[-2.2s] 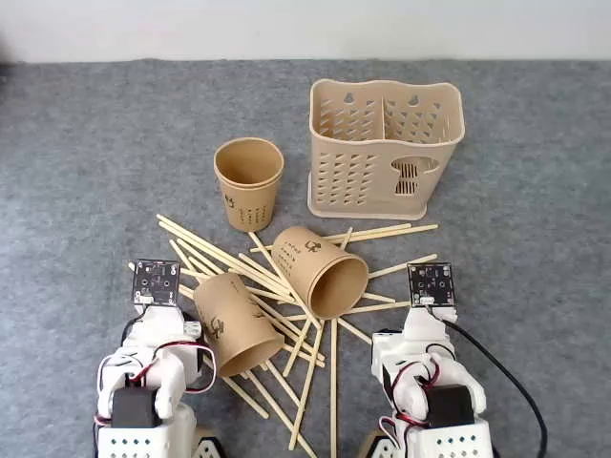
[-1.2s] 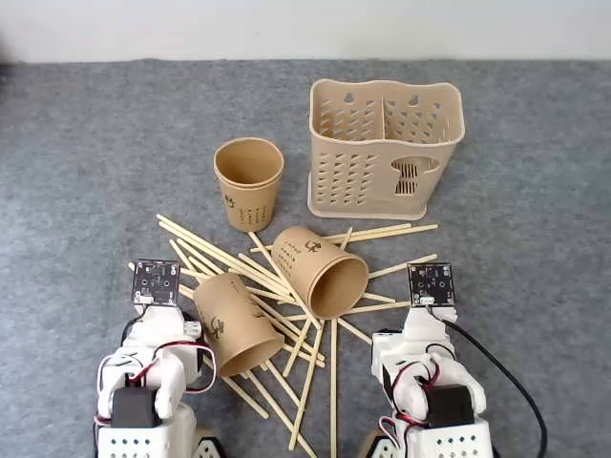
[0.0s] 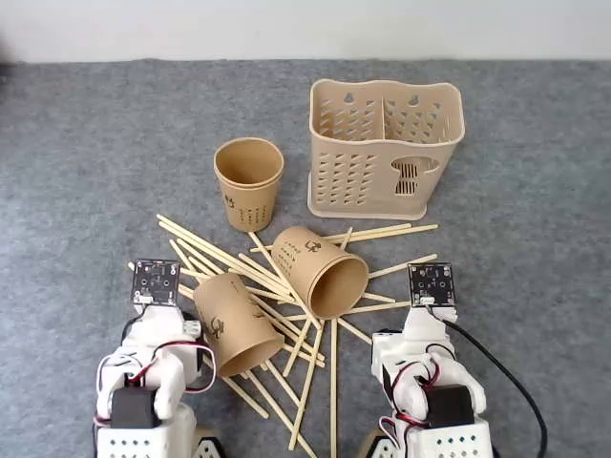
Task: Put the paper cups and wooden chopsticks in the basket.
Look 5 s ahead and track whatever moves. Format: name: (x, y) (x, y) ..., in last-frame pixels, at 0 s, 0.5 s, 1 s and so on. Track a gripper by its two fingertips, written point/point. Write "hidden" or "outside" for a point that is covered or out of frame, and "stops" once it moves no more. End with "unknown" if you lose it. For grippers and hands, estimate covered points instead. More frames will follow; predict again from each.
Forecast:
brown paper cup: (320, 272) (320, 272) (320, 272) (313, 270) (305, 268) (304, 269) (304, 269) (298, 254) (283, 213) (265, 176) (259, 153)
left gripper: (167, 298)/(175, 298) (151, 281)/(159, 281) (146, 276)/(155, 277) stops
right gripper: (412, 300)/(420, 300) (413, 295)/(423, 295) (384, 272)/(407, 261) (359, 266)/(389, 249) (341, 273)/(375, 252) (332, 278)/(364, 258) (321, 275)/(343, 261) (318, 253)/(327, 246) (311, 202)/(320, 196) (292, 164)/(301, 157) (289, 147)/(297, 141)

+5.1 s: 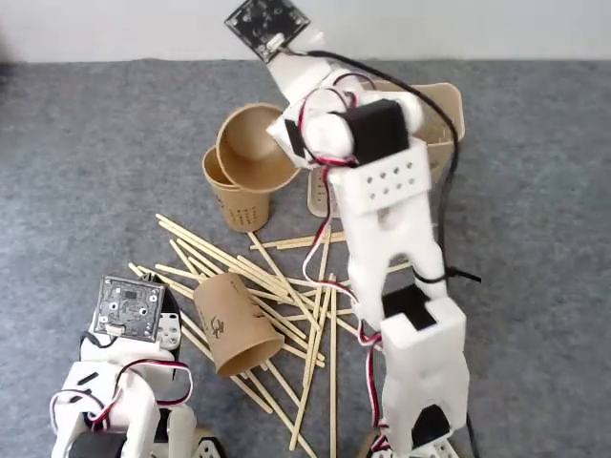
brown paper cup: (259, 150) (253, 170) (250, 187) (260, 186) (270, 185) (298, 246) (339, 290) (352, 299) (363, 306) (374, 313) (376, 320)
brown paper cup: (237, 324) (237, 324) (237, 324) (237, 324) (237, 324) (237, 324) (237, 324) (238, 322) (239, 320) (240, 317) (247, 308)
left gripper: (144, 274)/(153, 275) (144, 274)/(153, 275) (144, 274)/(153, 275) (144, 274)/(153, 275) (144, 274)/(153, 275) (135, 266)/(150, 268) (172, 283)/(200, 299) (185, 297)/(216, 317) (197, 311)/(229, 334) (208, 325)/(242, 350) (218, 312)/(226, 319)
right gripper: (288, 145)/(297, 138) (277, 159)/(286, 153) (269, 172)/(277, 165) (281, 173)/(289, 167) (292, 175)/(301, 168) (320, 233)/(328, 227) (362, 278)/(370, 271) (374, 286)/(383, 279) (384, 292)/(393, 286) (395, 298)/(403, 292) (396, 304)/(404, 297)

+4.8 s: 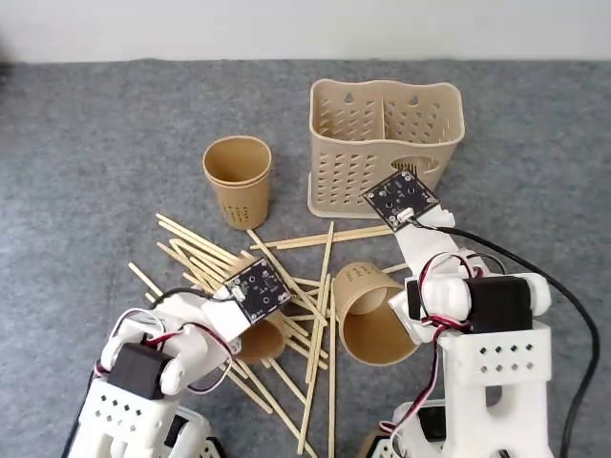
brown paper cup: (375, 314) (378, 333) (402, 340) (402, 337) (387, 327) (377, 336) (374, 340) (373, 342) (354, 376) (352, 408) (358, 415)
brown paper cup: (249, 310) (244, 303) (236, 306) (238, 293) (258, 296) (301, 310) (336, 328) (368, 347) (351, 386) (346, 417) (352, 423)
left gripper: (221, 321)/(230, 327) (211, 296)/(219, 301) (204, 286)/(212, 290) (206, 266)/(214, 270) (222, 256)/(230, 260) (264, 259)/(272, 265) (304, 278)/(313, 285) (343, 299)/(352, 307) (350, 307)/(378, 341) (326, 320)/(358, 366) (307, 367)/(322, 408)
right gripper: (395, 299)/(404, 292) (397, 315)/(405, 308) (421, 315)/(429, 309) (420, 308)/(428, 303) (401, 305)/(420, 296) (406, 281)/(433, 269) (440, 279)/(470, 271) (479, 284)/(512, 282) (487, 284)/(521, 283) (478, 285)/(512, 282) (470, 287)/(503, 281)

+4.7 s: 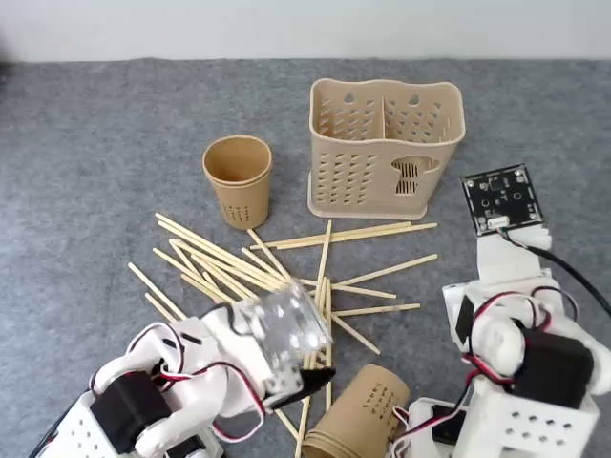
brown paper cup: (358, 415) (358, 415) (358, 415) (360, 414) (365, 409) (338, 368) (263, 274) (136, 231) (131, 233) (126, 235) (121, 238)
brown paper cup: (352, 423) (352, 423) (352, 423) (354, 421) (360, 416) (335, 373) (263, 276) (136, 232) (132, 234) (127, 237) (122, 239)
stack of brown paper cups: (238, 181) (238, 181) (238, 181) (238, 181) (238, 181) (238, 181) (238, 181) (238, 181) (233, 184) (228, 186) (222, 188)
left gripper: (310, 328)/(336, 371) (304, 393)/(313, 433) (316, 406)/(320, 448) (331, 407)/(332, 450) (343, 393)/(343, 426) (317, 354)/(320, 362) (231, 271)/(238, 276) (106, 226)/(115, 229) (101, 229)/(109, 231) (96, 231)/(104, 233) (91, 234)/(99, 236)
right gripper: (472, 286)/(505, 281) (468, 288)/(502, 281) (468, 288)/(501, 281) (468, 288)/(501, 281) (468, 288)/(501, 281) (468, 288)/(502, 282) (450, 273)/(487, 270) (363, 207)/(403, 201) (324, 199)/(354, 195) (285, 191)/(305, 188) (246, 182)/(257, 181)

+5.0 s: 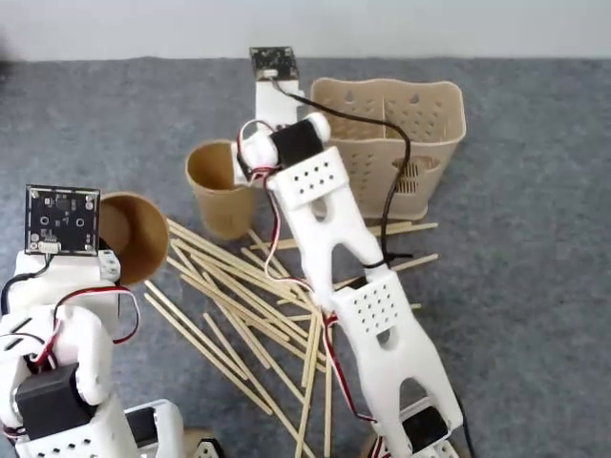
brown paper cup: (121, 238) (151, 240) (197, 250) (253, 273) (284, 297) (296, 309) (296, 305) (307, 292) (296, 282) (275, 274) (258, 268)
brown paper cup: (122, 239) (151, 243) (196, 253) (253, 277) (284, 301) (295, 312) (295, 307) (306, 294) (295, 284) (274, 276) (257, 269)
stack of brown paper cups: (222, 188) (265, 230) (305, 278) (312, 293) (314, 277) (332, 281) (344, 278) (384, 265) (388, 253) stops
left gripper: (91, 234)/(99, 236) (110, 227)/(119, 229) (150, 225)/(159, 227) (216, 239)/(225, 245) (250, 257)/(260, 265) (267, 262)/(277, 268) (272, 259)/(283, 263) (279, 247)/(287, 252) (264, 239)/(274, 245) (239, 236)/(248, 240) (220, 232)/(229, 236)
right gripper: (246, 182)/(257, 181) (287, 214)/(298, 211) (327, 254)/(337, 250) (337, 284)/(347, 281) (339, 271)/(363, 261) (347, 278)/(392, 265) (349, 278)/(397, 265) (384, 258)/(441, 252) (418, 251)/(479, 251) (426, 234)/(481, 234) (425, 232)/(476, 224)

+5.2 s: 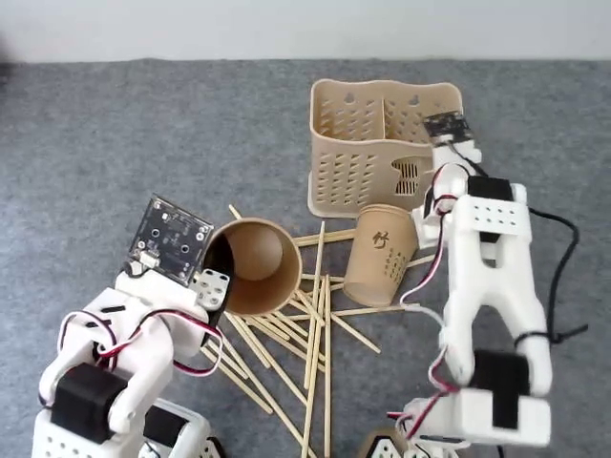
brown paper cup: (253, 265) (252, 265) (236, 258) (229, 255) (229, 255) (229, 255) (225, 246) (199, 218) (218, 224) (240, 243) (255, 264)
brown paper cup: (252, 267) (251, 266) (235, 259) (228, 256) (228, 256) (228, 256) (224, 248) (197, 222) (214, 229) (235, 249) (250, 270)
stack of brown paper cups: (381, 255) (380, 255) (380, 255) (380, 255) (381, 255) (383, 253) (402, 235) (408, 234) (406, 214) (382, 208) (343, 217)
left gripper: (214, 230)/(223, 234) (213, 230)/(222, 234) (194, 225)/(204, 228) (187, 223)/(197, 226) (187, 223)/(197, 226) (187, 223)/(197, 226) (182, 216)/(191, 218) (143, 195)/(154, 196) (152, 200)/(167, 203) (172, 214)/(188, 220) (188, 228)/(204, 238)
right gripper: (422, 236)/(472, 222) (380, 247)/(430, 229) (353, 264)/(412, 257) (345, 275)/(405, 272) (350, 282)/(405, 278) (356, 289)/(407, 283) (374, 283)/(435, 270) (376, 283)/(444, 263) (371, 260)/(445, 237) (357, 244)/(428, 213) (337, 238)/(399, 194)

